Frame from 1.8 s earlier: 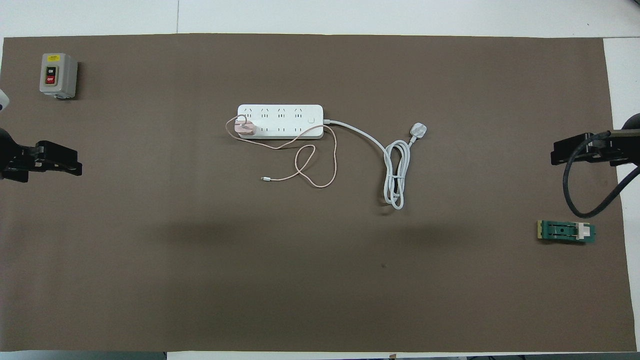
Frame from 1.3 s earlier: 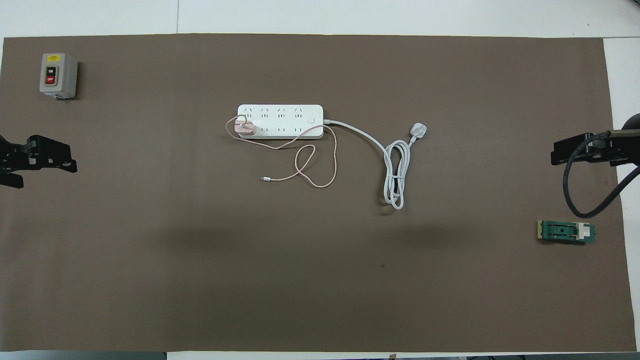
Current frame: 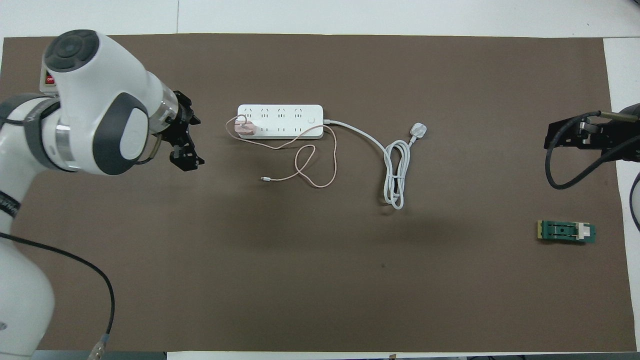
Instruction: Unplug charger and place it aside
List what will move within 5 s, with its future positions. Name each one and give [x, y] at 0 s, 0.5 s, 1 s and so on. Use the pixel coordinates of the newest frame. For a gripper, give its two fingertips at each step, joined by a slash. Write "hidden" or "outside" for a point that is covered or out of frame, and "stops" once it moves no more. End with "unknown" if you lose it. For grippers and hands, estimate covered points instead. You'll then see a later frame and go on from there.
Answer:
robot's left gripper: [196, 123]/[199, 160] [225, 104]/[232, 138] [247, 119]/[253, 152] [242, 116]/[248, 149] [243, 117]/[249, 148] [242, 121]/[246, 143] [242, 122]/[244, 134] stops
robot's right gripper: [603, 154]/[549, 143] [556, 154]/[510, 129] [479, 159]/[452, 121] [388, 152]/[379, 108] [339, 133]/[337, 93] [328, 122]/[325, 84] [319, 119]/[315, 83] [305, 128]/[302, 94] [306, 132]/[303, 98] stops

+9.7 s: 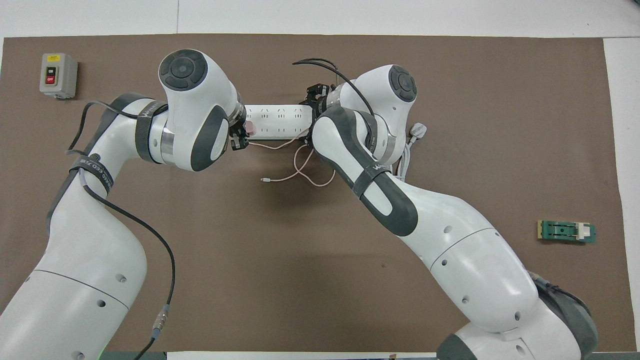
pink charger with cable: [245, 128] [245, 128] [245, 128] [245, 128] [245, 128] [245, 128] [245, 128] [245, 128] [245, 128] [238, 126] [212, 119]
robot's left gripper: [242, 122]/[244, 134] [242, 122]/[244, 134] [191, 119]/[192, 124] [195, 130]/[195, 130] [200, 120]/[202, 131] [220, 109]/[224, 146] [237, 114]/[242, 149] [244, 122]/[246, 136] [244, 122]/[246, 135] [243, 122]/[245, 134] [211, 110]/[214, 123]

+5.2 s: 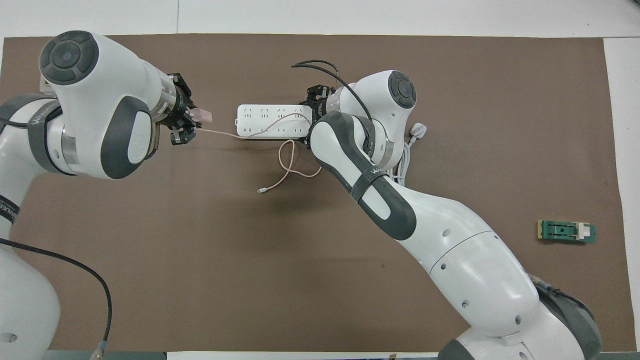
pink charger with cable: [199, 116] [125, 144] [85, 169] [98, 188] [101, 197] [107, 195] [127, 182] stops
robot's left gripper: [194, 110]/[196, 124] [122, 137]/[120, 151] [87, 162]/[80, 174] [100, 180]/[89, 188] [107, 188]/[96, 196] [107, 188]/[95, 196] [115, 180]/[81, 200] [115, 180]/[81, 200] [113, 175]/[80, 195] [116, 163]/[83, 182] [136, 168]/[103, 181]
robot's right gripper: [301, 137]/[302, 106] [301, 137]/[301, 105] [318, 122]/[317, 84] [367, 108]/[358, 63] [478, 111]/[436, 82] [564, 135]/[507, 133] [564, 163]/[511, 161] [580, 163]/[528, 159] [602, 163]/[548, 157] stops

